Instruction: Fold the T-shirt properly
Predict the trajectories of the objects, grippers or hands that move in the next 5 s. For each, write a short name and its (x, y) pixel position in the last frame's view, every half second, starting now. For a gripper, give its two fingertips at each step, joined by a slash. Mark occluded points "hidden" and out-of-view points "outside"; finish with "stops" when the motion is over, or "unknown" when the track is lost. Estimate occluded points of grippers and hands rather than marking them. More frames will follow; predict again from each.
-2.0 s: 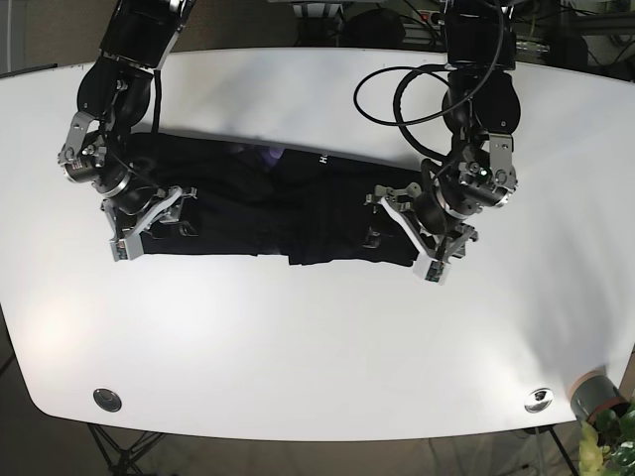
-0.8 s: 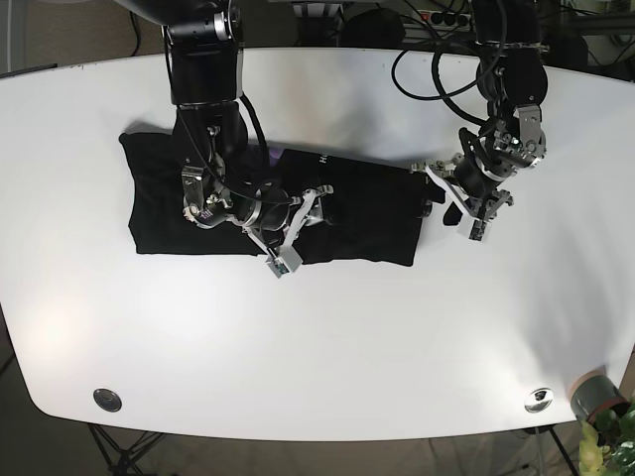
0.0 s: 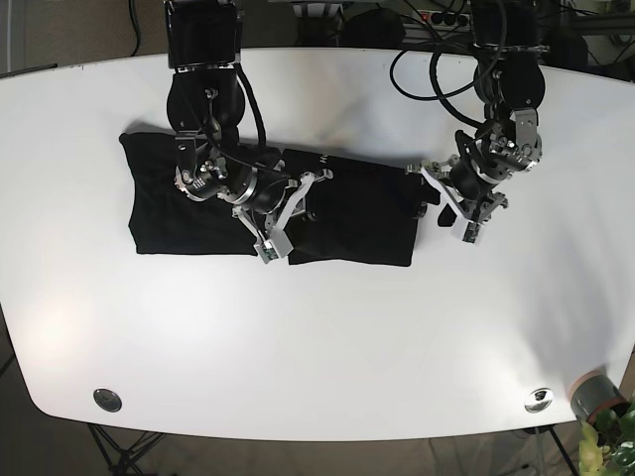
black T-shirt with sun print: (270, 200) (262, 200) (260, 201) (260, 202) (262, 202) (262, 202) (263, 202) (261, 206) (262, 212) (271, 215) (280, 217)
robot's left gripper: (438, 229)/(413, 220) (431, 235)/(406, 226) (425, 264)/(399, 254) (393, 261)/(370, 251) (395, 264)/(372, 254) (401, 259)/(377, 247) (403, 244)/(380, 235) (401, 244)/(378, 234) (363, 240)/(340, 230) (353, 237)/(331, 228) (354, 237)/(331, 228)
robot's right gripper: (322, 215)/(319, 216) (303, 202)/(295, 203) (291, 225)/(256, 233) (156, 238)/(133, 227) (123, 216)/(105, 201) (150, 213)/(131, 201) (177, 219)/(157, 209) (164, 215)/(161, 214) (202, 239)/(198, 239) (286, 243)/(282, 244) (299, 245)/(294, 246)

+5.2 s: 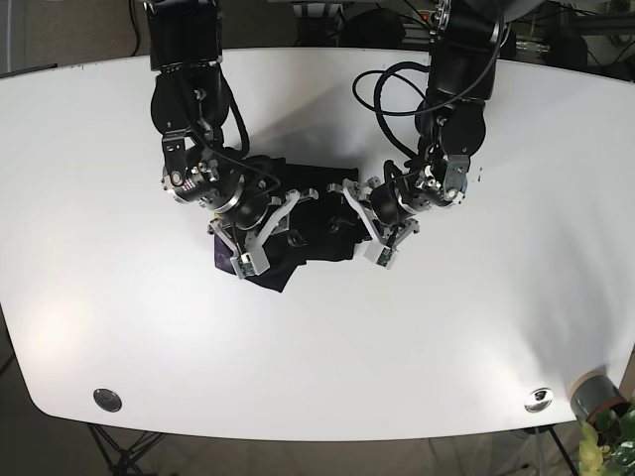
black T-shirt with sun print: (284, 218) (292, 221) (301, 223) (306, 225) stops
robot's left gripper: (354, 237)/(331, 228) (354, 237)/(331, 228) (384, 259)/(361, 252) (410, 237)/(387, 231) (407, 234)/(384, 227) (500, 261)/(474, 258) (505, 261)/(479, 257) (502, 254)/(477, 250) (471, 257)/(446, 250) (373, 261)/(348, 245) (349, 240)/(327, 222)
robot's right gripper: (300, 242)/(292, 244) (313, 240)/(281, 247) (313, 242)/(279, 252) (314, 209)/(282, 218) (358, 202)/(327, 213) (394, 226)/(363, 239) (341, 233)/(309, 246) (358, 255)/(336, 262) (375, 284)/(353, 292) (267, 288)/(253, 290) (252, 267)/(244, 267)

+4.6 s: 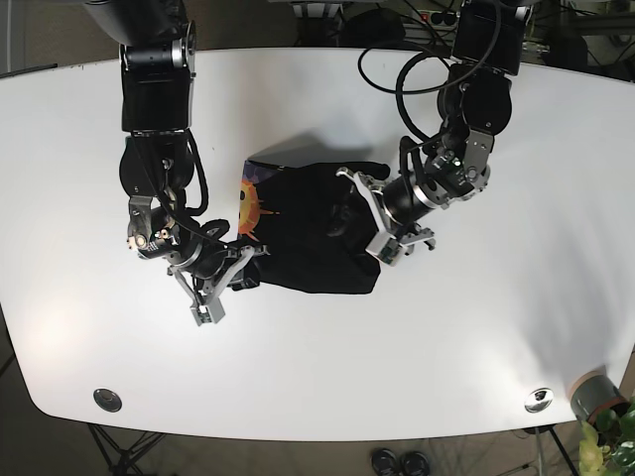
black T-shirt with sun print: (311, 226) (310, 226) (310, 226) (307, 230) (321, 226) (334, 218) (335, 216) stops
robot's left gripper: (357, 254)/(333, 236) (361, 241)/(339, 224) (400, 237)/(378, 225) (395, 266)/(374, 254) (377, 312)/(355, 299) (377, 348)/(354, 332) (376, 278)/(352, 259) (359, 212)/(335, 192) (374, 190)/(351, 174) (391, 215)/(365, 198) (376, 214)/(351, 199)
robot's right gripper: (258, 284)/(249, 286) (251, 267)/(243, 267) (248, 265)/(240, 265) (249, 254)/(241, 255) (249, 211)/(241, 213) (270, 201)/(262, 204) (255, 214)/(247, 217) (269, 199)/(261, 203) (277, 203)/(269, 206) (280, 207)/(271, 211) (276, 190)/(268, 193)

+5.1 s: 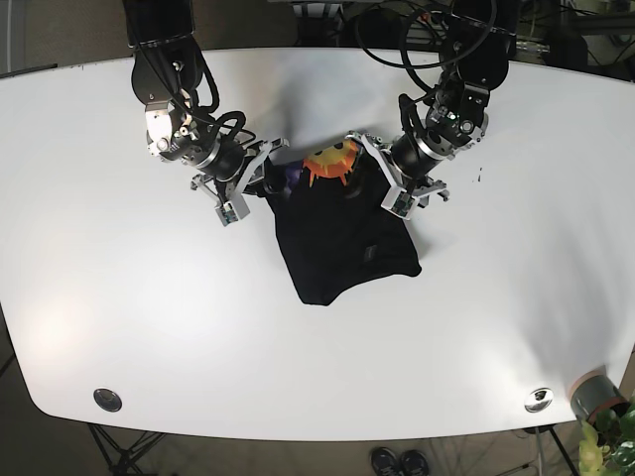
black T-shirt with sun print: (339, 218) (352, 214) (354, 220) (355, 222) (356, 230) (434, 237) (528, 219) (620, 186) (628, 159) stops
robot's left gripper: (378, 207)/(354, 193) (403, 204)/(379, 191) (400, 260)/(366, 247) (388, 273)/(333, 270) (367, 257)/(318, 245) (439, 249)/(394, 232) (541, 228)/(501, 212) (623, 189)/(586, 175) outside/(620, 160) outside/(617, 228) (607, 284)/(565, 268)
robot's right gripper: (276, 189)/(269, 192) (277, 186)/(269, 189) (266, 202)/(258, 205) (220, 215)/(212, 217) (223, 214)/(214, 215) (222, 214)/(214, 216) (228, 216)/(220, 218) (228, 221)/(219, 223) (227, 224)/(218, 226) (227, 224)/(218, 226) (220, 219)/(211, 221)

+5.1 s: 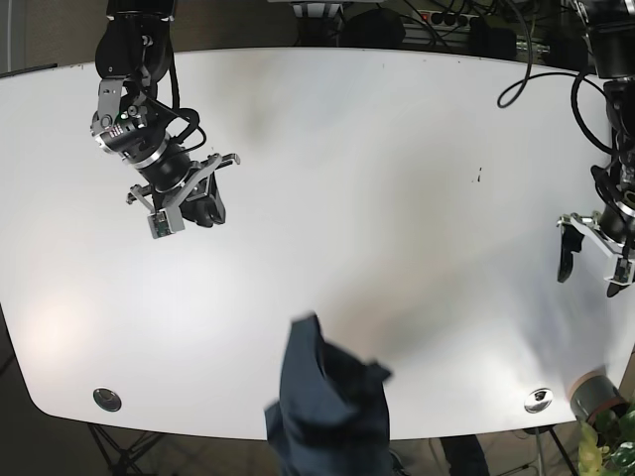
black T-shirt with sun print: (628, 159) (628, 159) (628, 159) (628, 159) (629, 189) (629, 226) (630, 256) hidden hidden hidden hidden
dark blue T-shirt: (329, 414) (311, 318) (311, 318) (311, 318) (311, 318) (311, 318) (311, 318) (309, 318) (303, 319) (297, 320) (289, 327)
robot's left gripper: (602, 283)/(558, 267) (558, 272)/(511, 253) (551, 265)/(503, 253) (547, 263)/(499, 257) (548, 255)/(501, 250) (545, 248)/(499, 243) (545, 248)/(499, 242) (545, 248)/(499, 243) (545, 248)/(499, 243) (543, 250)/(496, 244) (499, 261)/(449, 244)
robot's right gripper: (220, 220)/(211, 222) (186, 214)/(177, 215) (193, 217)/(179, 219) (253, 230)/(216, 245) (265, 231)/(232, 246) (289, 224)/(257, 237) (308, 218)/(277, 234) (288, 229)/(271, 235) (284, 221)/(282, 222) (263, 256)/(260, 258) (262, 376)/(259, 379)

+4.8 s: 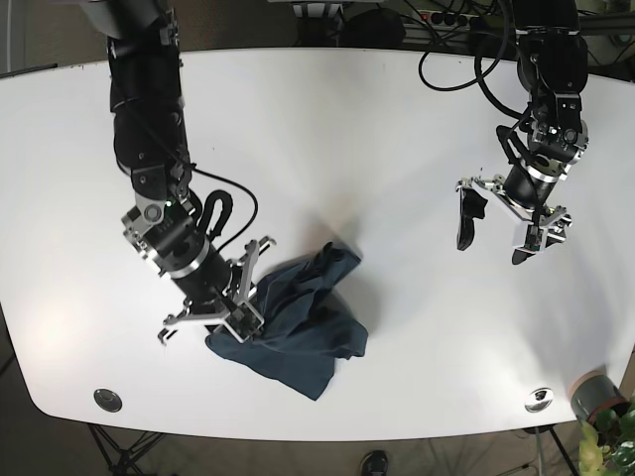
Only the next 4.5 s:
dark blue T-shirt: (294, 320) (283, 336) (268, 344) (255, 349) (253, 351) (251, 353) (249, 355) (247, 357) (253, 360) (289, 376)
robot's left gripper: (515, 258)/(466, 245) (482, 253)/(432, 235) (447, 242)/(398, 218) (372, 263)/(328, 233) (302, 259)/(263, 225) (289, 274)/(251, 244) (289, 265)/(253, 236) (284, 261)/(268, 250) (297, 277)/(295, 276) (416, 349)/(413, 349)
robot's right gripper: (255, 326)/(252, 328) (248, 457)/(245, 460) outside outside outside outside outside outside outside outside

